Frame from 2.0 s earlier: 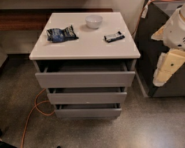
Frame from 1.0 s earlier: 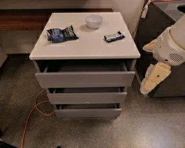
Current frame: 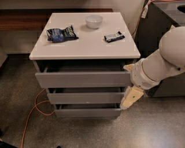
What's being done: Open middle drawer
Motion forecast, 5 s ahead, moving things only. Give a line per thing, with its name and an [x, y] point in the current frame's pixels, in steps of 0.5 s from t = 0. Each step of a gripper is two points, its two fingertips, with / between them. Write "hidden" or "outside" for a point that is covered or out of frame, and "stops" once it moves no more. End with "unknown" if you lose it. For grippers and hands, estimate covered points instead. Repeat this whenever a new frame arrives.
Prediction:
robot gripper: [124, 67]/[122, 108] [119, 74]/[117, 111] [118, 75]/[117, 111] [117, 76]/[117, 112] [115, 79]/[117, 112] [110, 84]/[114, 115] [106, 87]/[111, 116] [105, 89]/[111, 116] [103, 90]/[111, 115] [104, 89]/[111, 113] [104, 89]/[110, 110]

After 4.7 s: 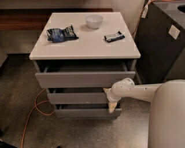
robot gripper: [104, 89]/[111, 112] [104, 90]/[110, 109] [105, 90]/[108, 105] [106, 92]/[107, 102] [106, 94]/[107, 101] [106, 96]/[107, 103] [106, 99]/[107, 104] stops

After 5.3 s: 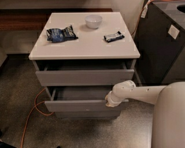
gray drawer with scuff mark: [86, 99] [86, 99] [87, 99] [87, 99] [87, 99] [87, 100] [87, 101] [87, 102] [87, 102] stops
robot gripper: [106, 99]/[107, 105] [106, 99]/[107, 105] [106, 98]/[107, 109] [106, 97]/[108, 115] [106, 96]/[109, 121] [106, 99]/[108, 115] [106, 102]/[106, 110] [106, 103]/[107, 112] [106, 105]/[107, 113] [105, 106]/[106, 114] [104, 107]/[106, 114]

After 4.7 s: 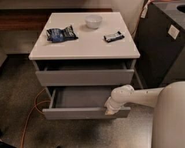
robot gripper: [105, 106]/[106, 114] [104, 107]/[106, 115] [104, 108]/[105, 115] [103, 109]/[104, 116] [103, 110]/[104, 118] [102, 111]/[103, 120] [102, 112]/[103, 120] stops

